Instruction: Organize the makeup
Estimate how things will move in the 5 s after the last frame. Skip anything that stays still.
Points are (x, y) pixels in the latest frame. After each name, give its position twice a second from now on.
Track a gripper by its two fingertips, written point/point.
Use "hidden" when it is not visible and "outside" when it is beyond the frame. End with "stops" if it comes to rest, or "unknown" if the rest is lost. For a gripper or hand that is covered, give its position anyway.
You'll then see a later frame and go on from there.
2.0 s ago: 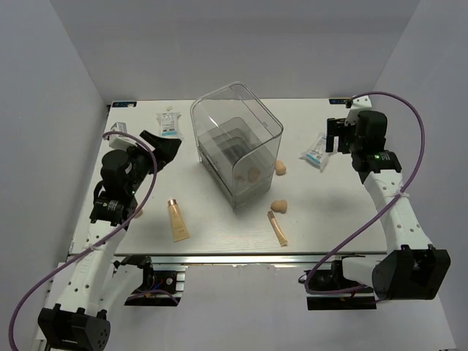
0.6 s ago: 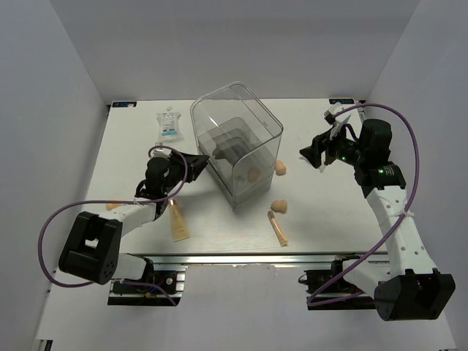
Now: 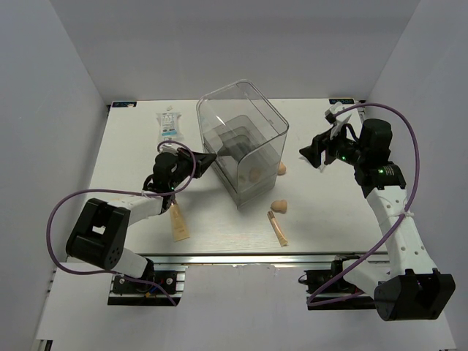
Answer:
clear makeup organizer: (242, 143) (242, 143) (245, 141) (247, 140) (247, 140) (247, 139) (247, 139) (247, 138) (246, 137) stops
robot's left gripper: (216, 155)/(216, 155) (212, 154)/(212, 154) (199, 143)/(199, 143) (195, 122)/(195, 122) (195, 121)/(195, 121) (195, 119)/(195, 119) (194, 118)/(194, 118) (179, 120)/(183, 106) (157, 139)/(171, 122) (154, 138)/(169, 129) (160, 131)/(168, 126)
robot's right gripper: (300, 150)/(314, 138) (304, 134)/(323, 119) (273, 156)/(281, 126) (246, 170)/(249, 141) (241, 165)/(243, 138) (233, 157)/(234, 135) (221, 142)/(221, 135) (219, 134)/(219, 129) (220, 131)/(220, 126) (219, 128)/(219, 122) (218, 125)/(218, 119)

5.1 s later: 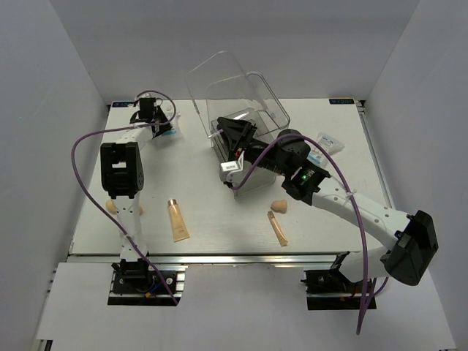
white and blue packet: (168, 127) (170, 134) (197, 125) hidden hidden hidden hidden (249, 137) stops
robot's left gripper: (160, 131)/(167, 127) (162, 134)/(164, 133) (192, 129)/(193, 128) (221, 121)/(222, 119) (225, 121)/(228, 111) (202, 113)/(203, 112) (207, 112)/(208, 110) (209, 108)/(209, 105) (209, 100)/(209, 98) stops
robot's right gripper: (218, 125)/(218, 119) (218, 124)/(219, 118) (219, 122)/(220, 116) (219, 123)/(219, 117) (219, 124)/(220, 118) (219, 125)/(220, 119) (220, 125)/(222, 118) (222, 133)/(225, 116) (243, 180)/(243, 165) (301, 146)/(310, 139) (322, 158)/(337, 161)

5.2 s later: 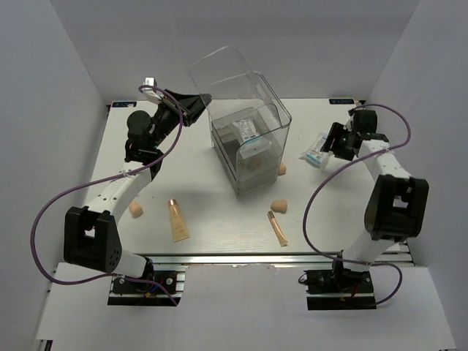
white and blue packet: (321, 152) (320, 151) (331, 148) (288, 154) (243, 161) (199, 167) (199, 137) (202, 127) (207, 121) (216, 118) (225, 118)
robot's left gripper: (210, 97)/(210, 95) (210, 99)/(210, 96) (210, 99)/(210, 96) (211, 98)/(211, 96) (213, 99)/(212, 96) (212, 90)/(212, 88) (213, 85)/(212, 83) (213, 84)/(213, 81) (214, 80)/(213, 78) stops
robot's right gripper: (322, 151)/(335, 156) (321, 151)/(329, 155) (332, 152)/(332, 152) (321, 149)/(321, 149) (260, 201)/(260, 201) (217, 171)/(217, 171) (219, 139)/(219, 139) (223, 123)/(223, 123) (231, 129)/(231, 129) (243, 115)/(243, 115) (248, 112)/(248, 112)

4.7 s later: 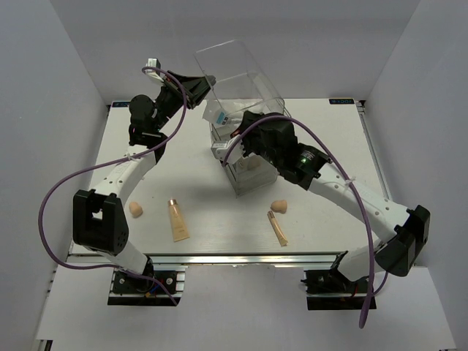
white and blue packet: (222, 116) (228, 120) (250, 156) (252, 156) (252, 156) (253, 156) (255, 154) stops
robot's left gripper: (214, 79)/(214, 77) (214, 79)/(214, 77) (214, 79)/(214, 77) (214, 79)/(214, 76) (213, 96)/(213, 93) (199, 134)/(201, 129) (199, 153)/(202, 146) (217, 156)/(219, 151) (220, 152)/(221, 149) (223, 149)/(223, 149) (219, 152)/(219, 152)
robot's right gripper: (246, 114)/(246, 114) (249, 115)/(247, 111) (250, 116)/(248, 109) (240, 129)/(240, 129) (241, 150)/(241, 150) (254, 148)/(254, 148) (259, 151)/(259, 151) (267, 148)/(267, 148) (267, 150)/(267, 150) stops

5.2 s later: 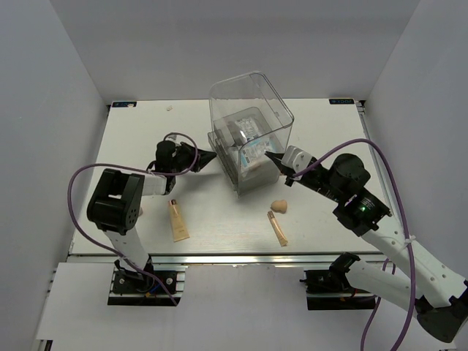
beige makeup sponge: (279, 206) (279, 206) hidden (279, 205) (275, 202) (269, 197) hidden (211, 156) hidden (220, 161) (217, 166)
robot's left gripper: (215, 154)/(215, 154) (197, 167)/(200, 158) (179, 155)/(179, 154) (156, 181)/(168, 170) (146, 186)/(158, 176) (133, 204)/(146, 189) (123, 205)/(137, 187) (122, 207)/(137, 188) (123, 211)/(138, 194) (128, 213)/(140, 202) (139, 215)/(141, 214)
robot's right gripper: (265, 152)/(265, 152) (256, 183)/(258, 173) (271, 221)/(273, 207) (280, 216)/(283, 204) (280, 202)/(280, 202) (260, 201)/(260, 201) (185, 172)/(185, 172) (211, 155)/(212, 154) (208, 170)/(214, 156) (209, 166)/(211, 157) (232, 148)/(235, 139)

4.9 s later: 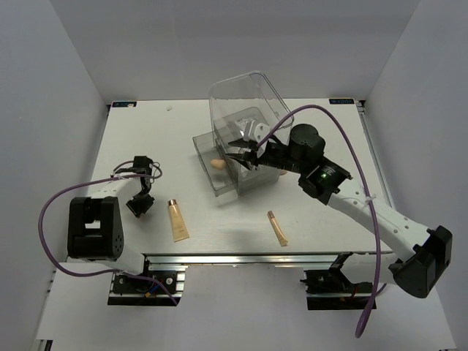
beige makeup sponge: (218, 164) (214, 169) stops
beige makeup sponge: hidden (157, 156) (183, 140) (206, 133) (212, 144) (214, 149) (214, 149) (214, 149) (214, 149) (214, 149) hidden
beige makeup sponge: (281, 167) (281, 167) (281, 167) (281, 167) (281, 167) (281, 167) (281, 167) (281, 167) (319, 125) (278, 104) (191, 148)
robot's left gripper: (137, 216)/(141, 213) (148, 192)/(148, 192) (192, 136)/(192, 136) (210, 136)/(211, 135) (210, 143)/(213, 138) (193, 131)/(203, 120) (149, 165)/(160, 149) (134, 181)/(148, 163) (119, 194)/(134, 174) (114, 199)/(128, 178) (113, 203)/(128, 182)
robot's right gripper: (225, 154)/(228, 144) (247, 140)/(251, 131) (265, 131)/(271, 123) (282, 130)/(289, 122) (299, 128)/(309, 122) (286, 144)/(297, 142) (281, 154)/(289, 154) (281, 171)/(285, 171) (322, 143)/(322, 143) (266, 106)/(266, 106) (196, 157)/(196, 157)

